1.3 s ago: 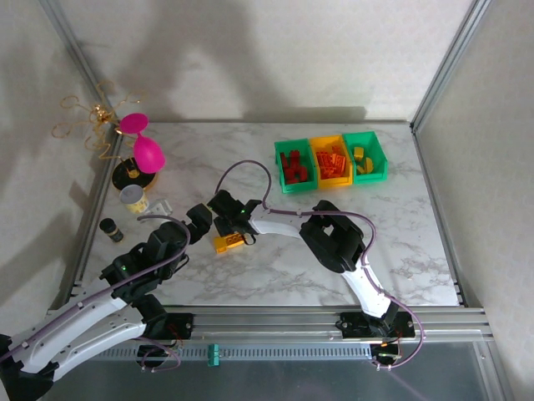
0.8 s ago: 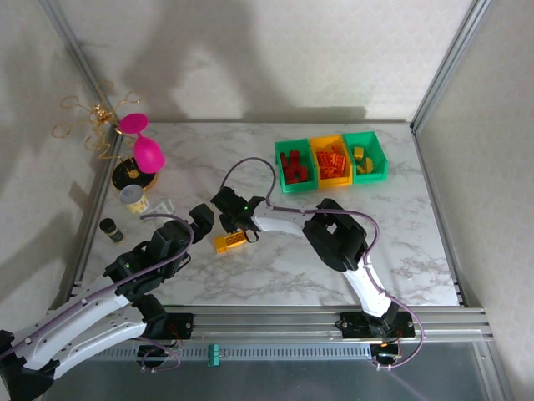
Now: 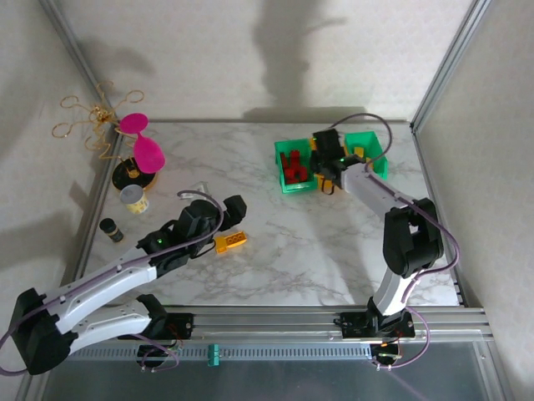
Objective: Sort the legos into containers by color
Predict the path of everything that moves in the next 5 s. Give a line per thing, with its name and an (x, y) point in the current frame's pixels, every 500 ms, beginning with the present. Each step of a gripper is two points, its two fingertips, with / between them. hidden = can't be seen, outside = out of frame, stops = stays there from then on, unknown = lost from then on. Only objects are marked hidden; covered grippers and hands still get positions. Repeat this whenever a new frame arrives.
left gripper: (241, 211)/(233, 206) (257, 204)/(249, 198) (255, 200)/(246, 194) (235, 207)/(227, 201) (225, 212)/(216, 206) (217, 216)/(208, 210) (212, 219)/(204, 213) (212, 219)/(204, 213) (216, 218)/(207, 212) (234, 217)/(226, 211) (252, 215)/(244, 209)
right gripper: (316, 170)/(315, 161) (356, 154)/(355, 145) (354, 151)/(352, 137) (292, 175)/(291, 160) (266, 205)/(263, 191) (249, 237)/(244, 223) (238, 253)/(232, 241) (236, 245)/(231, 235) (242, 230)/(238, 220) (280, 197)/(278, 187) (317, 172)/(317, 163)

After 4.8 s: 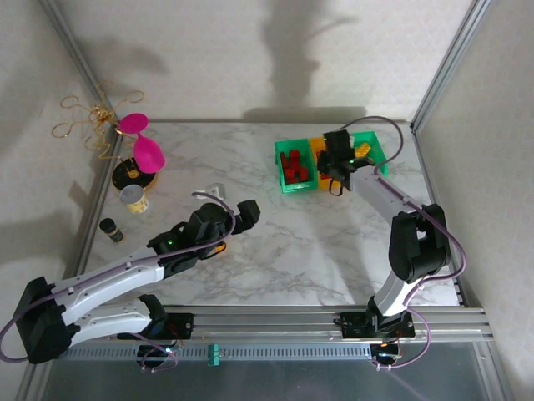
left gripper: (255, 216)/(246, 210) (249, 214)/(241, 209) (244, 213)/(236, 207) (239, 212)/(231, 206) (217, 221)/(209, 215) (207, 224)/(198, 218) (202, 223)/(194, 217) (204, 224)/(196, 218) (225, 215)/(217, 209) (246, 206)/(237, 200) (253, 194)/(239, 188)
right gripper: (323, 171)/(322, 162) (309, 174)/(308, 163) (296, 177)/(295, 165) (282, 180)/(281, 166) (235, 230)/(231, 216) (216, 253)/(210, 239) (214, 252)/(209, 239) (221, 249)/(217, 239) (269, 214)/(266, 204) (317, 180)/(315, 169) (354, 152)/(363, 144)

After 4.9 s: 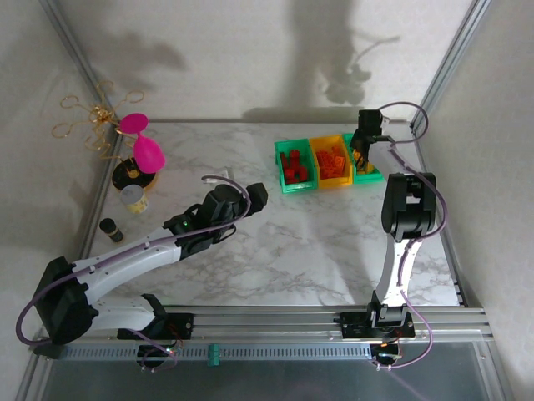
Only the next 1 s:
left gripper: (262, 199)/(254, 193) (219, 173)/(179, 168) (159, 187)/(126, 214)
right gripper: (355, 152)/(354, 141) (350, 150)/(398, 157) (360, 191)/(405, 196)

